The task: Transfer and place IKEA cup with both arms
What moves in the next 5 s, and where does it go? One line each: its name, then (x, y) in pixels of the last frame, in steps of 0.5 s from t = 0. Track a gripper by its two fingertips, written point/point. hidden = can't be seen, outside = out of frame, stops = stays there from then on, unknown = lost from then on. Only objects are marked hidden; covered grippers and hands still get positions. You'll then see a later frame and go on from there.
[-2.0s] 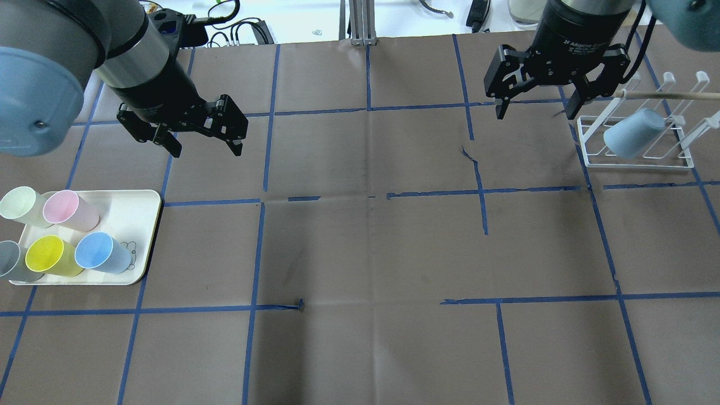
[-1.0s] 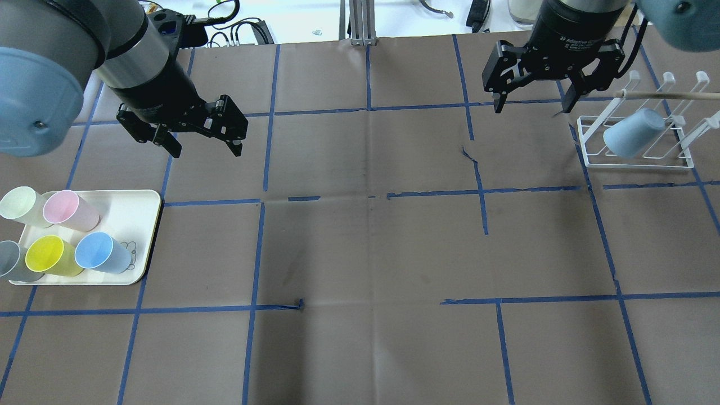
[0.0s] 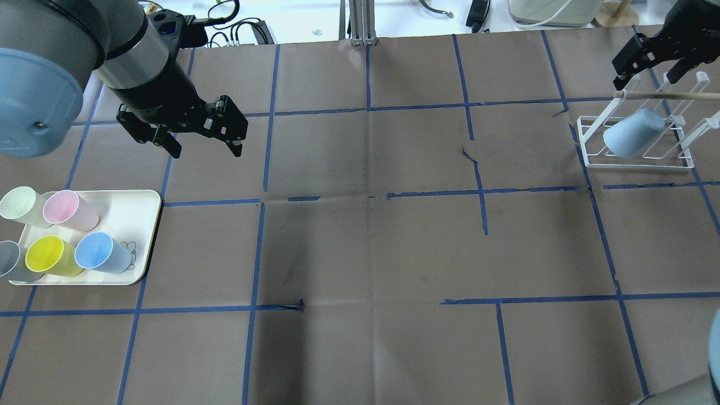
robot's right gripper: (619, 85)/(669, 79) (635, 106)/(676, 96) (630, 117)/(669, 107) (623, 128)/(662, 120) (624, 127)/(663, 118) (620, 129)/(659, 120) (619, 129)/(658, 121) (621, 128)/(659, 122) (619, 133)/(655, 126) (619, 135)/(650, 130) (625, 128)/(656, 123)

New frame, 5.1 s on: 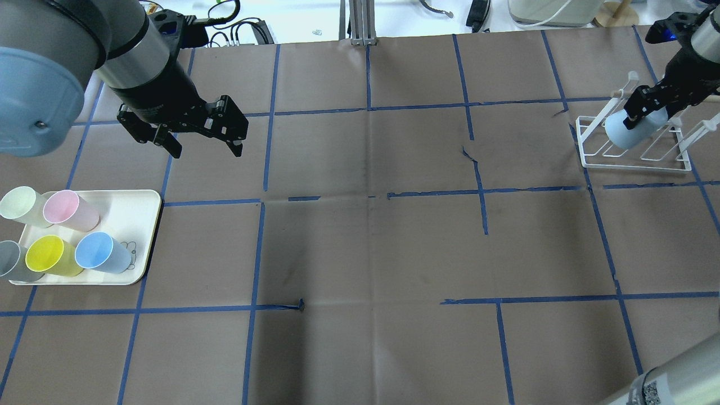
light blue cup: (636, 125) (652, 107) (644, 89) (576, 80) (479, 85) (424, 103) (400, 118) (383, 110) (382, 108) stops
robot's left gripper: (182, 154)/(238, 152) (183, 154)/(238, 152) (182, 154)/(238, 152) (182, 154)/(238, 152) (183, 154)/(238, 152) (187, 153)/(242, 149) (190, 153)/(238, 144) (202, 163)/(234, 149) (258, 140)/(273, 110) (292, 110)/(295, 70) (310, 115)/(317, 77)
robot's right gripper: (629, 125)/(660, 119) (648, 104)/(683, 97) (646, 87)/(683, 80) (572, 76)/(599, 81) (477, 75)/(497, 92) (426, 101)/(439, 120) (409, 113)/(418, 133) (390, 103)/(398, 125) stops

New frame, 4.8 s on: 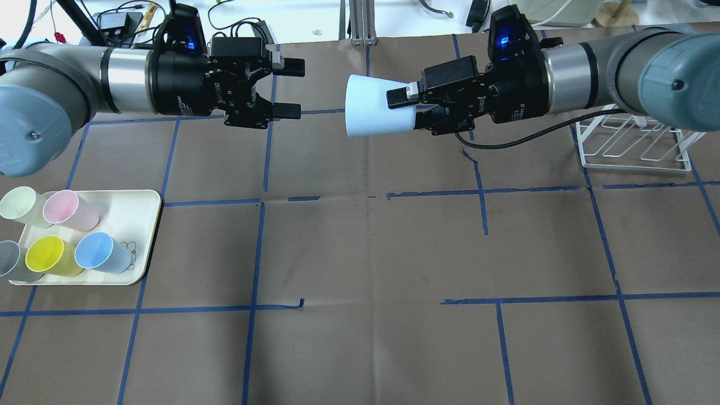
light blue cup: (379, 106) (378, 101) (378, 101) (378, 101) (378, 101) (378, 101) (371, 106) (345, 127) (319, 147) (285, 168) (194, 190)
robot's left gripper: (303, 110)/(307, 70) (325, 120)/(334, 82) (336, 112)/(346, 75) (339, 104)/(351, 70) (352, 104)/(364, 75) (363, 100)/(370, 85) (369, 92)/(370, 90) (369, 92)/(370, 90) (354, 112)/(354, 111) (293, 164)/(295, 164) (203, 192)/(205, 192)
robot's right gripper: (387, 100)/(395, 123) (387, 97)/(394, 119) (387, 96)/(394, 119) (387, 96)/(394, 119) (387, 95)/(394, 118) (387, 95)/(394, 118) (387, 94)/(394, 117) (393, 81)/(403, 116) (424, 83)/(443, 114) (469, 101)/(505, 121) (476, 111)/(527, 120)

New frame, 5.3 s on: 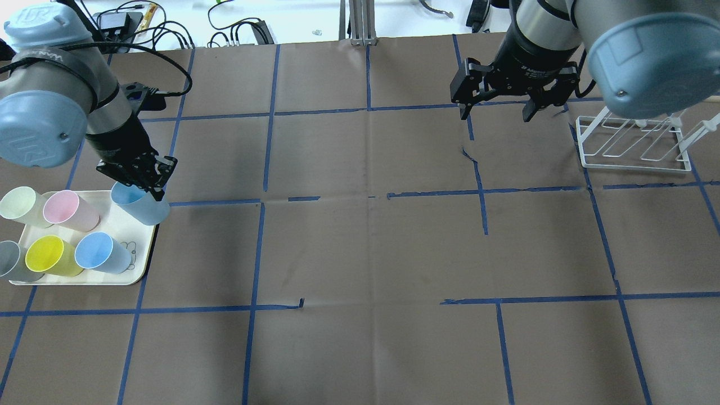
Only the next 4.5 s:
light blue cup: (141, 202) (121, 202) (109, 204) (116, 210) stops
robot's left gripper: (159, 196)/(161, 196) (126, 193)/(127, 194) (125, 200)/(126, 200) (129, 207)/(131, 207) (126, 207)/(134, 208) (104, 192)/(140, 195) (118, 169)/(162, 175) (161, 143)/(211, 150) (180, 124)/(236, 128) (182, 124)/(239, 125)
robot's right gripper: (466, 114)/(523, 117) (480, 112)/(538, 115) (500, 109)/(561, 113) (495, 112)/(556, 114) (487, 111)/(547, 115) (491, 110)/(551, 113) stops

